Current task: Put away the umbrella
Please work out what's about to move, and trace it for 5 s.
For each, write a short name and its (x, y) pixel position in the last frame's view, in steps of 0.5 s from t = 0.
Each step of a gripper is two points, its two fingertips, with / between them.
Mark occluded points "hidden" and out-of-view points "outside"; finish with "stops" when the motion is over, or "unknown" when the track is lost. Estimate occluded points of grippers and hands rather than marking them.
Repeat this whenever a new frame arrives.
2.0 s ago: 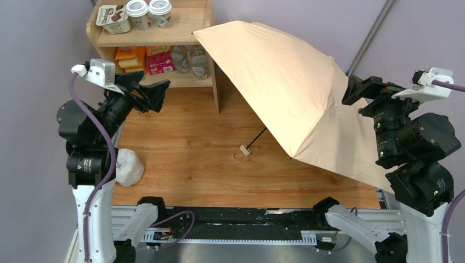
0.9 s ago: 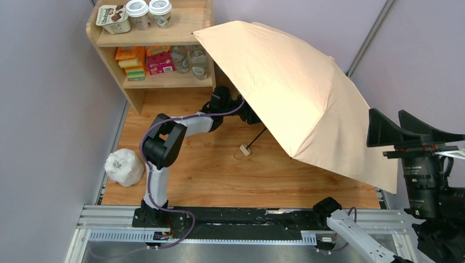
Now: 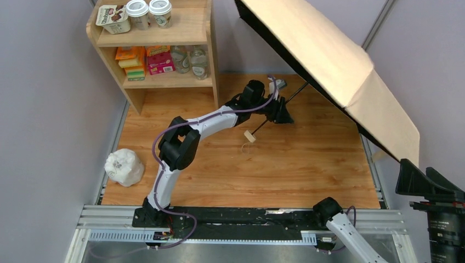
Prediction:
beige umbrella with black lining: (334, 73) (374, 58) (379, 88) (381, 110) (381, 110) (380, 110) (372, 96) (352, 69) (340, 61) (341, 56) (347, 67)
robot's left gripper: (290, 119)/(294, 122) (298, 81)/(305, 84) (308, 84)/(308, 84) (294, 107)/(302, 114) (284, 105)/(292, 114) (285, 107)/(293, 116) (249, 110)/(258, 118) (259, 95)/(266, 105) (288, 134)/(293, 138) (300, 142)/(301, 142) (290, 135)/(290, 135)
robot's right gripper: (404, 158)/(429, 166) (396, 164)/(420, 170) (331, 118)/(351, 129) (320, 120)/(339, 137) (348, 100)/(358, 123) (339, 92)/(341, 114) (334, 78)/(334, 87) (312, 64)/(317, 65) (297, 76)/(302, 74) (299, 80)/(305, 78) (314, 73)/(326, 84)

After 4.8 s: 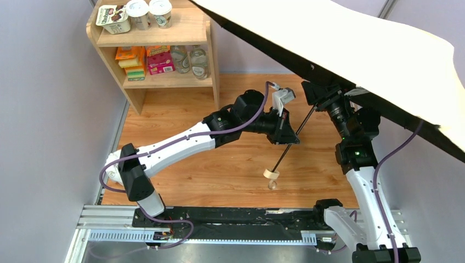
beige umbrella with black lining: (349, 62) (344, 72) (341, 75) (343, 74) (351, 71) (360, 68) (359, 68) (345, 81) (336, 81) (324, 92) (301, 112)
robot's left gripper: (299, 139)/(299, 139) (282, 132)/(282, 132) (284, 134)/(284, 134) (284, 134)/(284, 134) (285, 133)/(285, 133) (282, 155)/(284, 156) (288, 141)/(288, 141) (273, 137)/(281, 143) (286, 136)/(290, 139) (280, 136)/(280, 136) (239, 146)/(244, 152)
robot's right gripper: (304, 81)/(311, 82) (321, 64)/(334, 80) (335, 63)/(341, 82) (331, 56)/(335, 70) (326, 56)/(328, 59) (342, 41)/(344, 44) (306, 89)/(308, 91) (308, 82)/(310, 84) (307, 71)/(309, 74) (276, 113)/(279, 115) (277, 104)/(279, 103)

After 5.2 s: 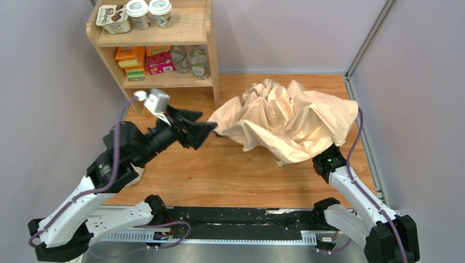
beige umbrella with black lining: (289, 121) (270, 138) (272, 134) (270, 132) (274, 129) (259, 132) (252, 126) (255, 123) (256, 122) (254, 128) (252, 128)
robot's left gripper: (206, 113)/(220, 123) (234, 109)/(247, 116) (220, 122)/(232, 128) (246, 110)/(258, 117) (254, 113)/(254, 113) (243, 110)/(243, 110) (245, 106)/(245, 106) (211, 114)/(220, 119) (236, 114)/(245, 117) (244, 114)/(250, 119) (244, 110)/(249, 114)
robot's right gripper: (264, 126)/(266, 123) (252, 137)/(253, 133) (252, 131)/(254, 128) (248, 136)/(250, 132) (246, 139)/(255, 128) (249, 149)/(260, 136) (246, 129)/(247, 128) (251, 127)/(253, 125) (251, 127)/(253, 125) (247, 138)/(248, 135) (245, 142)/(246, 139)

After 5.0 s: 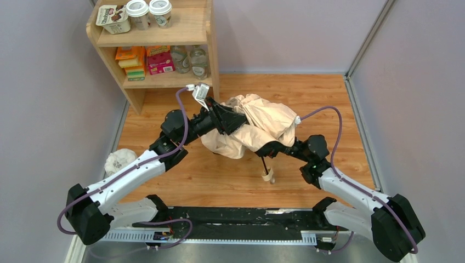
beige umbrella with black lining: (253, 129) (243, 119) (223, 118) (231, 129) (240, 137) (242, 142) (243, 145) (237, 152) (232, 150) (234, 147) (251, 141)
robot's left gripper: (244, 110)/(249, 114) (229, 111)/(229, 111) (217, 116)/(217, 116) (228, 133)/(228, 133) (236, 134)/(236, 134) (233, 139)/(233, 139) (233, 143)/(233, 143) (240, 152)/(240, 152) (240, 151)/(240, 151) (242, 139)/(241, 145) (199, 111)/(208, 117)
robot's right gripper: (245, 142)/(246, 139) (251, 150)/(263, 142) (271, 140)/(286, 125) (247, 147)/(256, 127) (242, 135)/(256, 120) (272, 141)/(290, 125) (259, 159)/(271, 139) (239, 162)/(239, 142) (232, 164)/(227, 148) (234, 155)/(233, 150) (252, 141)/(255, 137)

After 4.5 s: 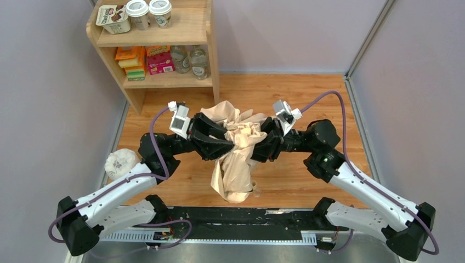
beige umbrella with black lining: (235, 147) (252, 140) (270, 134) (266, 141) (258, 152) (269, 142) (276, 136) (285, 131) (277, 134) (289, 102) (261, 114)
robot's left gripper: (242, 135)/(241, 145) (198, 113)/(207, 118) (232, 134)/(239, 136) (231, 151)/(231, 151) (217, 128)/(221, 131) (198, 132)/(206, 140) (228, 139)/(233, 140) (236, 119)/(242, 124) (249, 133)/(251, 134) (213, 133)/(223, 136) (189, 139)/(199, 140)
robot's right gripper: (235, 153)/(234, 148) (255, 138)/(258, 135) (264, 126)/(268, 124) (264, 150)/(266, 145) (260, 158)/(261, 153) (272, 140)/(276, 136) (274, 135)/(278, 132) (277, 125)/(282, 123) (261, 137)/(265, 134) (277, 103)/(282, 100) (253, 115)/(254, 111)

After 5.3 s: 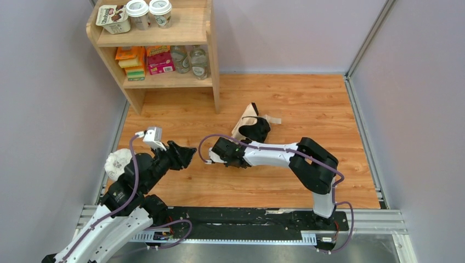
beige umbrella with black lining: (251, 129) (248, 140) (245, 151) (243, 160) (244, 159) (245, 157) (247, 156) stops
robot's left gripper: (187, 147)/(196, 147) (193, 159)/(202, 154) (213, 167)/(221, 156) (216, 166)/(220, 153) (221, 166)/(226, 153) (227, 160)/(228, 155) (228, 161)/(229, 155) stops
robot's right gripper: (246, 155)/(246, 151) (237, 165)/(238, 161) (230, 171)/(230, 168) (230, 171)/(230, 168) (230, 171)/(231, 168) (232, 168)/(233, 165) (226, 161)/(236, 146) (257, 118)/(275, 122) (258, 122)/(270, 132) (272, 124)/(272, 124) (274, 117)/(274, 117)

